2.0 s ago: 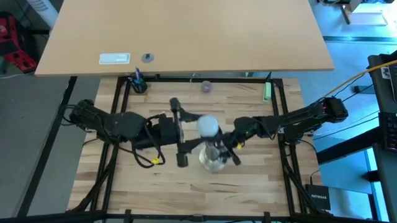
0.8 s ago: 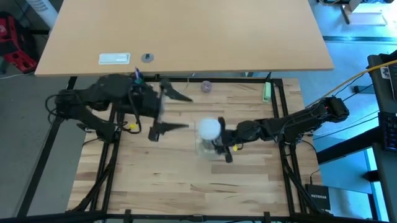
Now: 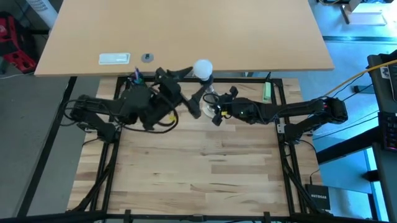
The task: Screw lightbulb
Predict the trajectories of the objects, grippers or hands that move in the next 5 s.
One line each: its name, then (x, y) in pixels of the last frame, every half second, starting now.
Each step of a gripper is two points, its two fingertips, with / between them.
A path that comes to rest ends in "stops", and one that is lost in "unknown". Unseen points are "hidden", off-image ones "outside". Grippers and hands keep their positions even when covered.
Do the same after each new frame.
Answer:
white light bulb: (203, 70) (200, 74) (202, 97) (201, 125) (200, 154) (193, 116) (192, 77) (194, 71) (195, 76) (195, 88) (206, 139)
silver lamp stand with black socket: (210, 97) (209, 100) (204, 120) (209, 145) (214, 170) (207, 137) (207, 101) (206, 97) (207, 105) (209, 120) (223, 161)
robot's left gripper: (192, 68)/(207, 83) (198, 63)/(210, 74) (207, 86)/(213, 99) (218, 137)/(212, 152) (216, 149)/(203, 164) (190, 93)/(191, 118) (178, 72)/(189, 92) (188, 60)/(207, 75) (190, 56)/(203, 66) (202, 79)/(208, 93) (219, 133)/(211, 148)
robot's right gripper: (208, 102)/(212, 97) (208, 103)/(212, 97) (204, 129)/(204, 122) (218, 175)/(213, 169) (215, 179)/(210, 173) (202, 146)/(201, 138) (205, 106)/(208, 100) (206, 101)/(209, 95) (206, 101)/(209, 95) (206, 129)/(205, 122) (224, 170)/(219, 164)

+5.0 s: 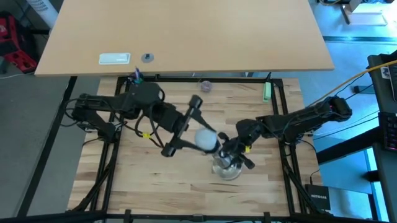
white light bulb: (206, 139) (228, 137) (207, 84) (193, 63) (191, 66) (194, 64) (208, 89) (223, 114) (230, 132) (214, 124) (197, 117)
silver lamp stand with black socket: (223, 161) (219, 151) (213, 106) (210, 90) (210, 92) (210, 91) (213, 113) (215, 134) (216, 149) (210, 143) (203, 138)
robot's left gripper: (219, 133)/(211, 148) (221, 121)/(213, 143) (185, 80)/(194, 100) (188, 64)/(204, 77) (180, 58)/(198, 68) (182, 59)/(199, 69) (189, 59)/(200, 66) (204, 86)/(210, 98) (213, 122)/(213, 126) (188, 117)/(190, 128) (182, 127)/(183, 137)
robot's right gripper: (224, 170)/(219, 164) (213, 156)/(210, 149) (210, 109)/(213, 103) (211, 96)/(215, 91) (212, 95)/(216, 90) (211, 94)/(215, 89) (210, 95)/(213, 90) (207, 131)/(206, 123) (211, 156)/(208, 149) (207, 145)/(206, 138) (201, 139)/(202, 133)

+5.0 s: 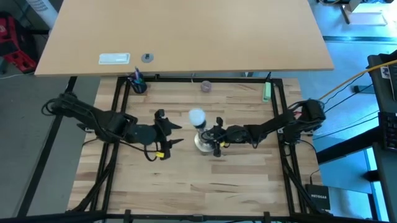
white light bulb: (197, 117) (202, 114) (206, 110) (206, 110) (205, 107) (203, 105) (202, 108) (205, 124) (210, 136) (210, 120) (207, 112)
silver lamp stand with black socket: (203, 138) (203, 136) (203, 135) (204, 135) (204, 133) (204, 133) (204, 134) (202, 146) (200, 157) (200, 144) (202, 138)
robot's left gripper: (182, 127)/(183, 137) (184, 127)/(186, 136) (186, 125)/(189, 135) (201, 123)/(205, 135) (208, 123)/(211, 130) (208, 125)/(210, 129) (208, 126)/(210, 131) (209, 133)/(210, 138) (208, 157)/(206, 162) (210, 135)/(210, 140) (206, 125)/(208, 130)
robot's right gripper: (201, 139)/(202, 133) (198, 140)/(199, 134) (202, 143)/(203, 129) (219, 135)/(220, 120) (219, 125)/(222, 110) (211, 115)/(216, 100) (193, 119)/(197, 104) (194, 124)/(195, 116) (211, 159)/(205, 152) (210, 129)/(210, 112) (195, 114)/(199, 100)

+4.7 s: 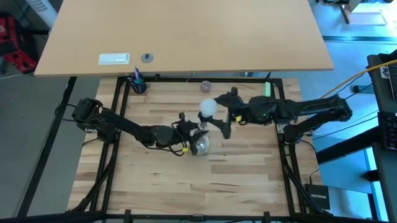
white light bulb: (208, 108) (207, 115) (213, 136) (215, 120) (216, 116) (218, 132) (220, 147) (213, 126) (206, 106) (207, 111) (215, 132)
silver lamp stand with black socket: (200, 134) (202, 140) (198, 157) (198, 146) (198, 142) (196, 152) (195, 161) (193, 147) (192, 134) (191, 137) (192, 150)
robot's left gripper: (207, 126)/(209, 131) (206, 127)/(208, 131) (207, 159)/(204, 164) (211, 143)/(210, 149) (202, 120)/(205, 124) (202, 121)/(205, 126) (208, 157)/(205, 163) (210, 147)/(209, 152) (198, 119)/(201, 123) (197, 118)/(200, 123) (203, 129)/(204, 134)
robot's right gripper: (205, 118)/(209, 101) (196, 114)/(197, 106) (217, 163)/(210, 156) (212, 133)/(211, 115) (199, 113)/(204, 99) (196, 107)/(199, 99) (218, 163)/(210, 156) (209, 139)/(205, 122) (204, 118)/(209, 100) (195, 104)/(200, 93) (199, 119)/(199, 111)

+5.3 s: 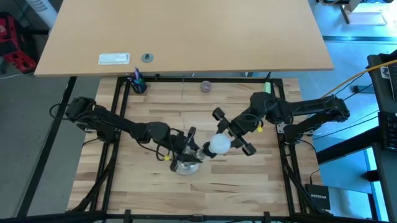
white light bulb: (219, 144) (210, 121) (201, 98) (198, 94) (200, 98) (210, 119) (218, 130) (213, 117) (207, 105) (204, 101) (212, 128)
silver lamp stand with black socket: (192, 159) (189, 144) (186, 129) (185, 126) (185, 127) (189, 142) (193, 151) (192, 143) (188, 134) (185, 131) (187, 151)
robot's left gripper: (204, 157)/(202, 163) (207, 145)/(206, 150) (192, 116)/(196, 120) (190, 115)/(194, 119) (191, 116)/(194, 120) (200, 130)/(202, 135) (202, 157)/(199, 162) (200, 127)/(202, 132) (192, 117)/(196, 121) (194, 119)/(197, 124) (198, 160)/(196, 165)
robot's right gripper: (219, 155)/(212, 148) (207, 140)/(202, 127) (207, 108)/(214, 94) (193, 103)/(198, 91) (191, 104)/(195, 95) (198, 124)/(197, 116) (210, 148)/(204, 140) (211, 119)/(212, 100) (194, 103)/(200, 91) (194, 103)/(196, 96) (216, 155)/(210, 148)

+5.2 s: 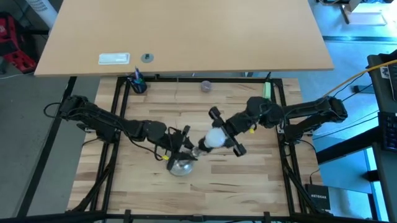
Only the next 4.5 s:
white light bulb: (215, 138) (211, 105) (203, 94) (207, 114) (206, 119) (203, 104) (200, 93) (199, 94) (203, 103) (230, 141)
silver lamp stand with black socket: (187, 159) (187, 133) (183, 128) (186, 140) (187, 144) (184, 133) (181, 125) (180, 125) (179, 132) (179, 168)
robot's left gripper: (199, 157)/(197, 162) (195, 126)/(197, 131) (191, 118)/(194, 122) (192, 120)/(194, 124) (194, 159)/(192, 164) (196, 136)/(197, 141) (187, 116)/(190, 120) (186, 115)/(189, 119) (188, 119)/(191, 123) (190, 163)/(187, 169)
robot's right gripper: (207, 147)/(202, 139) (208, 115)/(213, 98) (194, 103)/(201, 91) (194, 101)/(197, 94) (212, 152)/(205, 145) (208, 132)/(204, 112) (204, 110)/(209, 97) (191, 99)/(197, 86) (191, 101)/(193, 94) (221, 150)/(214, 144)

